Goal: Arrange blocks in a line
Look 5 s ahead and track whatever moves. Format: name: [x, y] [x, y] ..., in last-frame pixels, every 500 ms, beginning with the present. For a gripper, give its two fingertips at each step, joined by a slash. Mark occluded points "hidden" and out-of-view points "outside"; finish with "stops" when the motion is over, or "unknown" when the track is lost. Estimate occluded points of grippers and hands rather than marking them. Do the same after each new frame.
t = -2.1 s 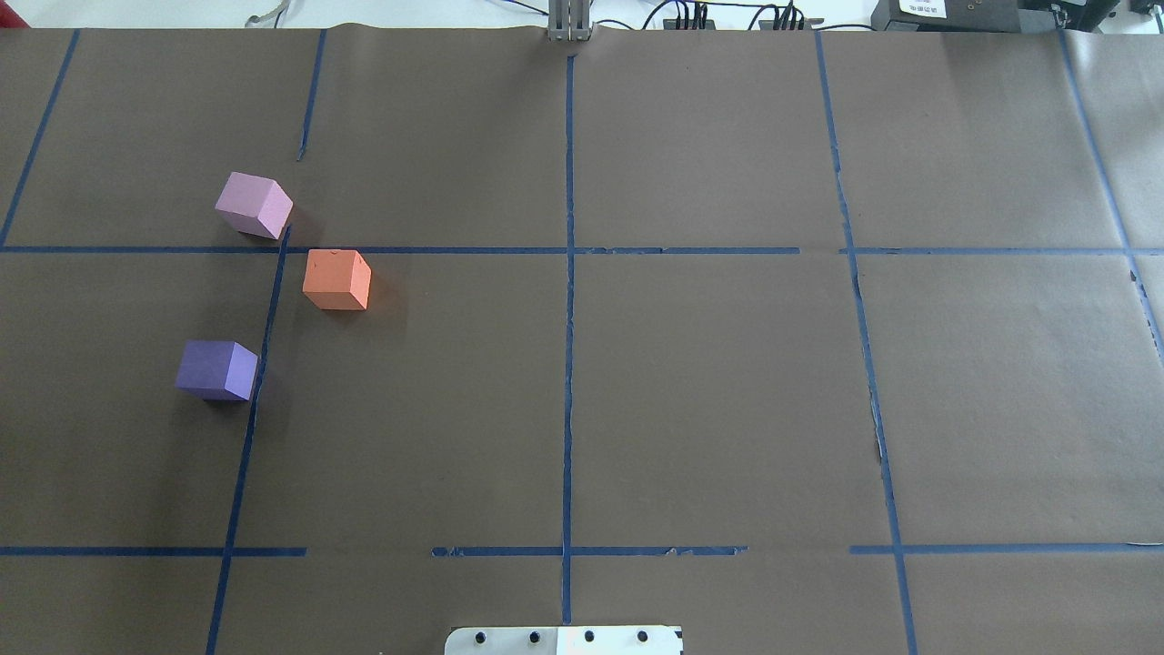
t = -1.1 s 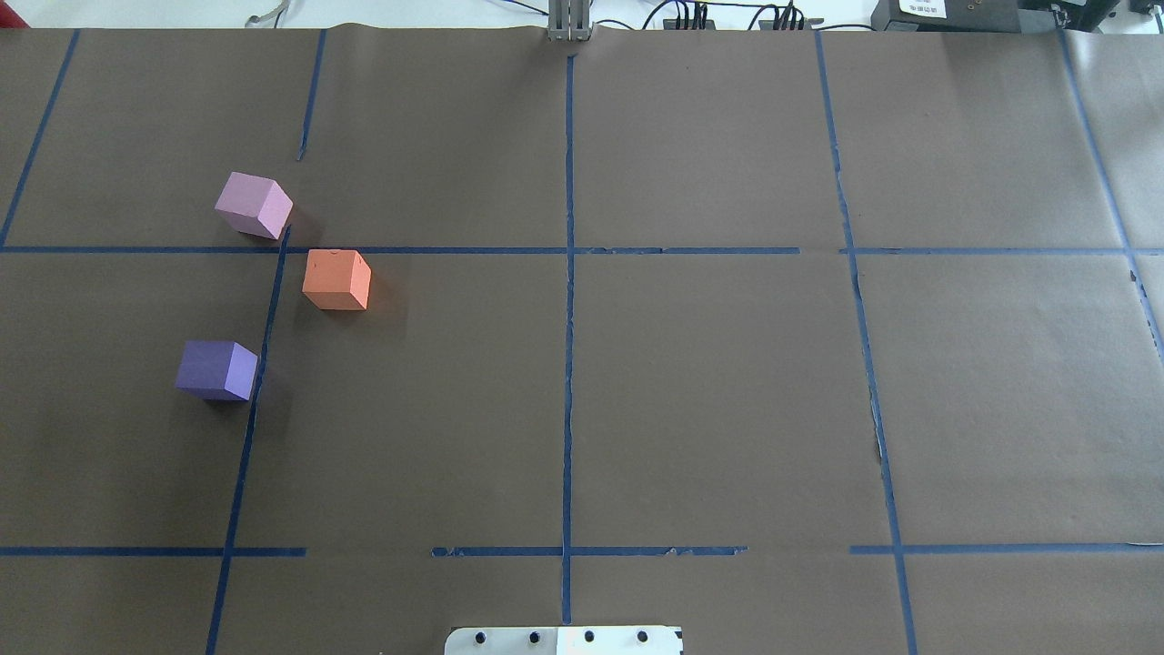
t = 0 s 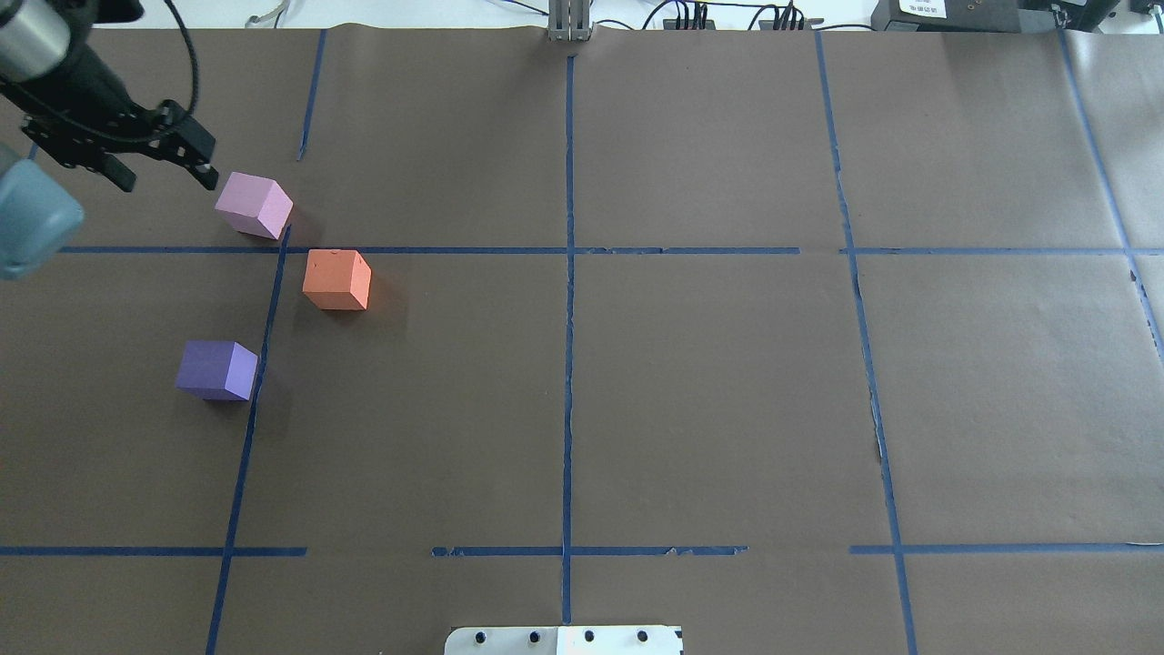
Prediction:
orange block: [337, 280] [337, 280] [337, 280] [337, 280] [337, 280] [336, 279] [335, 273] [312, 264] [236, 247] [159, 230] [164, 244]
robot's left gripper: [168, 201]/[242, 201] [265, 263]/[333, 262] [277, 252]/[343, 252] [291, 258]/[356, 258] [301, 268]/[365, 269] [307, 277]/[370, 277] [308, 279]/[369, 279] [305, 253]/[344, 252] [218, 194]/[264, 196] [133, 208]/[181, 214] [132, 241]/[174, 246]

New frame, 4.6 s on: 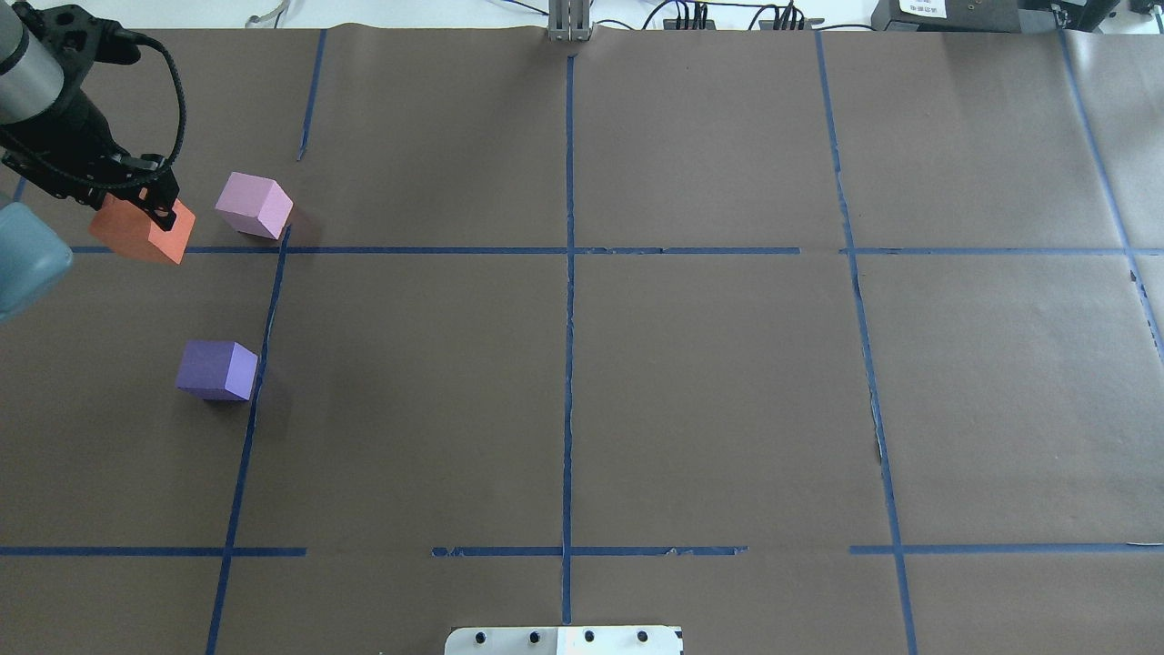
orange block: [142, 226] [170, 249] [199, 273] [211, 283] [219, 289] [225, 291] stops
robot's left gripper: [124, 217]/[171, 223] [140, 245]/[182, 249] [183, 271]/[222, 273] [198, 284]/[235, 287] [205, 288]/[241, 291] [209, 289]/[245, 291] [212, 288]/[248, 290] [203, 286]/[254, 289] [194, 281]/[256, 284] [135, 219]/[202, 223] outside/[6, 157]

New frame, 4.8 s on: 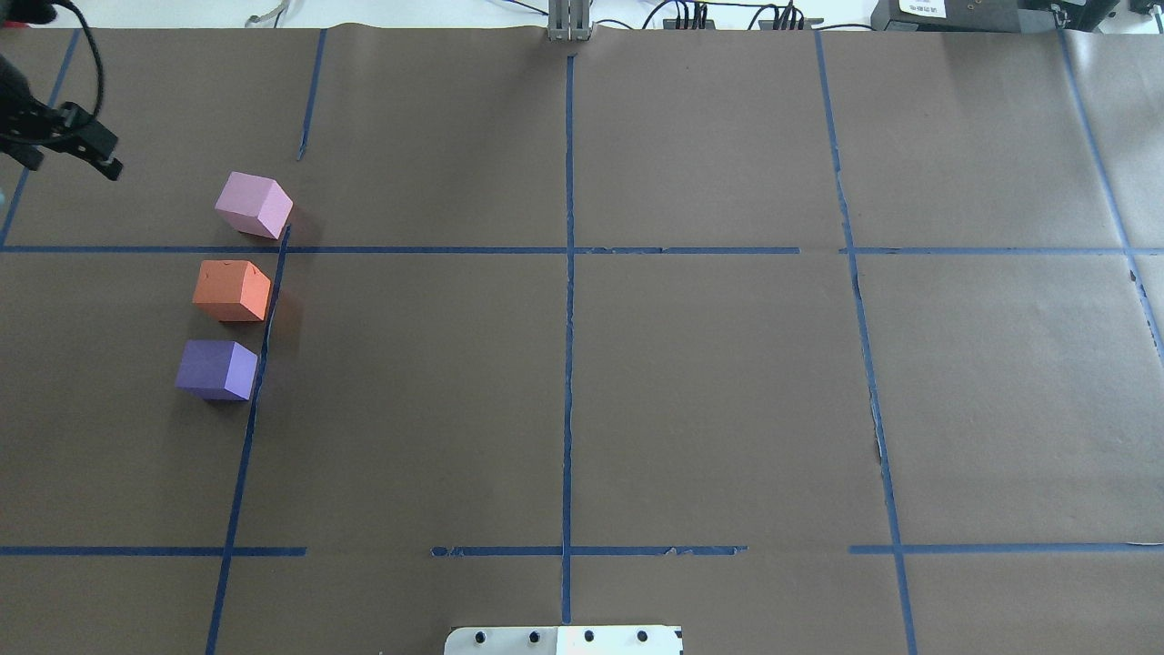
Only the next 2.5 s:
robot's left gripper: [52, 173]/[124, 182] outside outside outside outside outside

